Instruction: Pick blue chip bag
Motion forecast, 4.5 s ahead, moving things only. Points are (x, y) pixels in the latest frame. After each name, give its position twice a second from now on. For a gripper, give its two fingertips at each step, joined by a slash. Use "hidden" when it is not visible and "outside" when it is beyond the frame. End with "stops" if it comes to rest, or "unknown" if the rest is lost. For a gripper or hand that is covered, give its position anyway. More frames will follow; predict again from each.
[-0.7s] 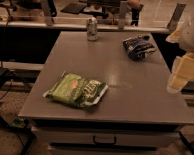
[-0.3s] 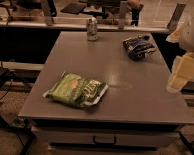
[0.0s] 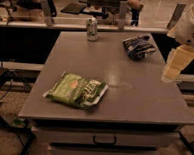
blue chip bag: (139, 48) (139, 48) (139, 48) (139, 48) (139, 48) (139, 48) (140, 46) (141, 44) (142, 40) (142, 27)
robot gripper: (165, 80)/(168, 34) (158, 67)/(169, 31) (151, 58)/(167, 31) (145, 52)/(162, 31) (139, 50)/(157, 33) (133, 50)/(152, 36) (132, 51)/(147, 40) (134, 50)/(143, 43) (138, 45)/(142, 42) (138, 34)/(142, 31)

